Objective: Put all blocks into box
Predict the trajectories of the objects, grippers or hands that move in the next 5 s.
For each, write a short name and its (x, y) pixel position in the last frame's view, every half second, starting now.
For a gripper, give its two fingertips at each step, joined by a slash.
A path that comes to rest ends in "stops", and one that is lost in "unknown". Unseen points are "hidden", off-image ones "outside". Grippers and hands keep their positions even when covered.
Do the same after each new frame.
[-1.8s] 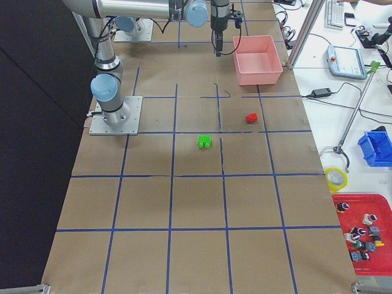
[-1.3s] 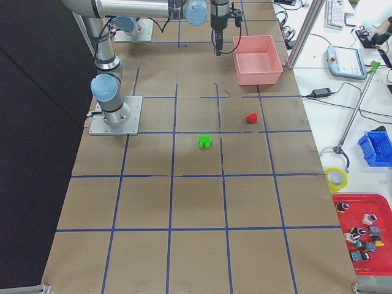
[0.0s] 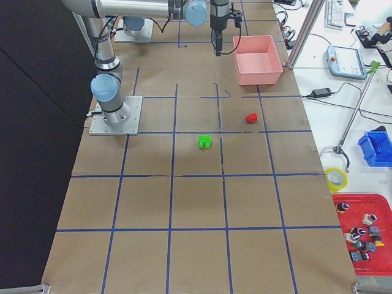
green block: (205, 142) (205, 142) (205, 142) (205, 142) (205, 142) (205, 142) (205, 142) (205, 142) (205, 142) (205, 140) (208, 134)
blue block: hidden hidden hidden hidden (198, 10) (198, 10) (198, 10) (198, 10) (198, 10) (201, 4) (204, 0)
robot's left gripper: outside outside outside outside outside/(202, 5) (205, 6)/(200, 11) (204, 9)/(199, 14) (203, 9)/(198, 14) (201, 11)/(198, 14) (202, 9)/(199, 12) outside
robot's right gripper: (217, 45)/(218, 56) (218, 46)/(219, 58) (223, 63)/(226, 76) (221, 87)/(226, 101) (217, 107)/(220, 122) (211, 124)/(212, 139) (209, 132)/(209, 147) (207, 134)/(207, 149) (205, 135)/(205, 149) (205, 137)/(204, 147) (209, 134)/(209, 144)

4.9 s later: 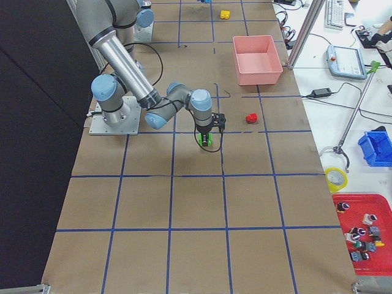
green block: (205, 140) (216, 118) (228, 96) (236, 77) (237, 66) (238, 56) (243, 47) (249, 40) (254, 39) (256, 53) (257, 65)
blue block: (204, 0) hidden hidden hidden hidden (251, 39) (251, 42) (251, 47) (251, 51) stops
robot's left gripper: outside/(204, 3) outside outside outside/(247, 3) (251, 20)/(255, 25) (251, 37)/(255, 41) (254, 33)/(260, 39) (254, 12)/(261, 18) outside outside outside
robot's right gripper: (206, 136)/(206, 146) (222, 121)/(223, 131) (233, 98)/(235, 107) (236, 72)/(238, 81) (234, 56)/(236, 65) (237, 52)/(240, 61) (241, 46)/(244, 55) (248, 38)/(250, 47) (256, 35)/(258, 44) (263, 38)/(265, 47) (262, 39)/(266, 50)

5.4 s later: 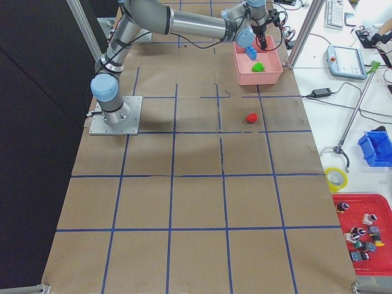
red block: (251, 118) (251, 118) (251, 118) (251, 118) (251, 118) (252, 117) (253, 115) (254, 113) (251, 102) (245, 84) (240, 68)
yellow block: hidden hidden (225, 15) (225, 15) (225, 15) hidden hidden hidden hidden hidden (255, 45)
robot's left gripper: outside (225, 1)/(223, 6) (226, 8)/(224, 14) (225, 13)/(224, 18) (225, 15)/(224, 19) (227, 13)/(226, 16) outside/(231, 1) outside (248, 1)/(249, 5) (252, 28)/(255, 32) (253, 41)/(257, 45)
robot's right gripper: (259, 37)/(263, 50) (249, 46)/(254, 58) (247, 75)/(251, 89) (253, 93)/(257, 106) (257, 105)/(261, 117) (253, 112)/(258, 123) (252, 115)/(255, 124) (254, 115)/(256, 120) (258, 104)/(260, 109) (250, 89)/(252, 94) (241, 65)/(243, 69)

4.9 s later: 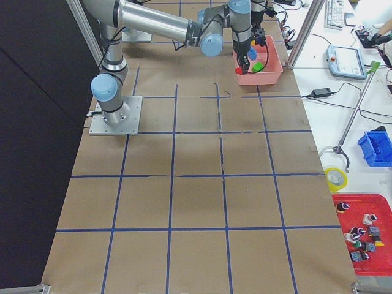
red block: (241, 70) (236, 60) (232, 50) (233, 47) (238, 48) (243, 49) (246, 55) (249, 61) (251, 66) stops
yellow block: (254, 42) (259, 51) (264, 60) (265, 63) stops
robot's left gripper: (253, 40)/(257, 44) (254, 34)/(260, 40) (252, 17)/(258, 23) (239, 0)/(241, 8) outside outside stops
robot's right gripper: (243, 71)/(245, 75) (237, 54)/(238, 58) (233, 47)/(234, 52) (237, 44)/(237, 48) (244, 47)/(244, 51) (246, 47)/(246, 53) (243, 43)/(245, 53) (244, 39)/(246, 50) (251, 31)/(254, 42) (242, 28)/(245, 38) (221, 22)/(222, 33)

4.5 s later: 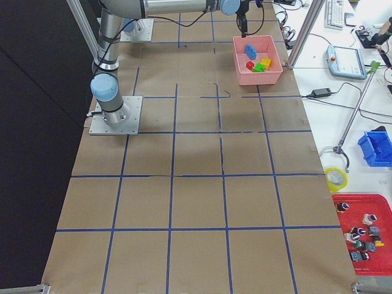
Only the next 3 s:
robot's right gripper: (241, 27)/(243, 38) (219, 23)/(220, 33) (198, 36)/(197, 47) (196, 38)/(194, 50) (197, 37)/(196, 49) stops

